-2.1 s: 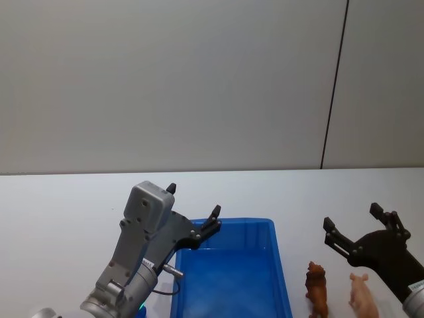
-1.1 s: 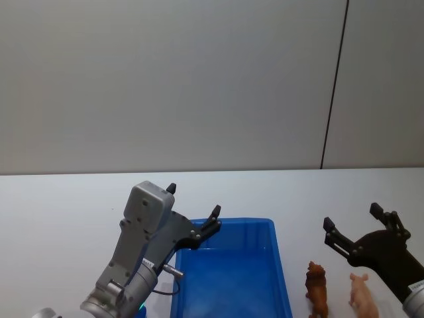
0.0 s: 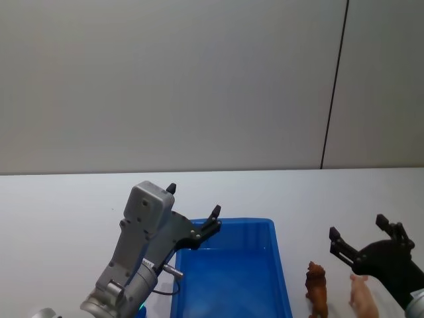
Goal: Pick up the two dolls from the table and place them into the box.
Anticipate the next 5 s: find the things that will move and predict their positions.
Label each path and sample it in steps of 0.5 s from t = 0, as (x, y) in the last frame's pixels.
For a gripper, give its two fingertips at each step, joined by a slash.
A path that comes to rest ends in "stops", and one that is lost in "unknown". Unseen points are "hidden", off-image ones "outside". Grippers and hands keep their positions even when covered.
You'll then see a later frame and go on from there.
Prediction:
pink toy pig: (363, 298) (363, 298) (363, 298) (363, 298) (361, 283) (358, 268) (336, 250) (300, 229) (225, 292) (211, 298) (211, 298)
right gripper: (333, 229)/(380, 216) (337, 254)/(384, 242) (342, 278)/(389, 268) (343, 295)/(386, 287) (344, 284)/(379, 277) (345, 272)/(371, 266) (324, 255)/(346, 250) (289, 236)/(309, 229) (238, 254)/(266, 235) (238, 256)/(276, 231) (269, 254)/(311, 233)

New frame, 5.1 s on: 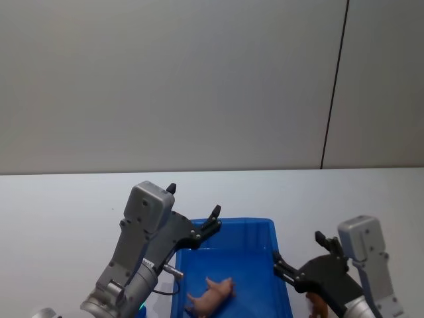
pink toy pig: (211, 298) (211, 298) (211, 298) (211, 298) (211, 298) (211, 298) (211, 298) (210, 297) (203, 291) stops
brown toy lion: (317, 292) (317, 292) (317, 292) (317, 292) (319, 291) (315, 276) (292, 254) (264, 247) (244, 289) stops
left gripper: (173, 185)/(218, 207) (173, 185)/(218, 207) (173, 185)/(218, 207) (173, 185)/(218, 207) (173, 185)/(218, 207) (173, 185)/(218, 207) (173, 185)/(218, 207) (173, 185)/(218, 207) (173, 185)/(218, 207) (172, 186)/(217, 207) (165, 190)/(211, 210)
right gripper: (276, 253)/(318, 233) (290, 273)/(334, 257) (295, 289)/(341, 273) (301, 296)/(343, 285) (308, 300)/(336, 293) (309, 288)/(329, 282) (287, 268)/(306, 260) (261, 250)/(283, 239) (249, 245)/(286, 230) (274, 236)/(318, 223) (293, 236)/(338, 225)

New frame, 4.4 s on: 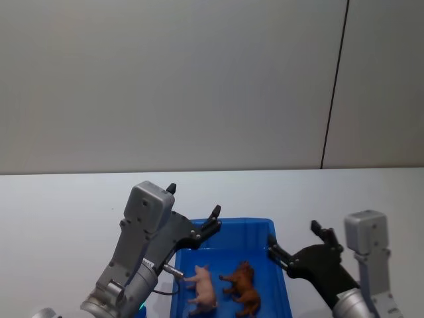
blue round-topped toy: (132, 310) (132, 310) (132, 310) (132, 310) (132, 310) (132, 310) (132, 310) (132, 310) (130, 309) (129, 307) (135, 284)
left gripper: (173, 185)/(218, 207) (167, 189)/(212, 210) (160, 193)/(206, 213) (132, 220)/(180, 234) (108, 250)/(155, 262) (107, 262)/(153, 273) (107, 273)/(151, 283) (106, 285)/(150, 293) (117, 290)/(144, 298) (124, 291)/(142, 296) (132, 270)/(148, 274)
right gripper: (270, 237)/(314, 223) (289, 236)/(334, 225) (307, 235)/(354, 227) (310, 235)/(358, 227) stops

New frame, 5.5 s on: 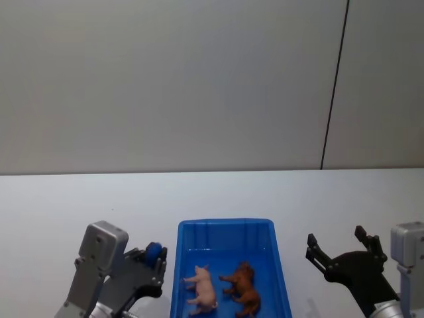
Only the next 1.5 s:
blue round-topped toy: (152, 258) (185, 258) (224, 309) (252, 316)
left gripper: (150, 245)/(164, 249) (182, 233)/(196, 241) (219, 219)/(240, 240) (229, 213)/(262, 244)

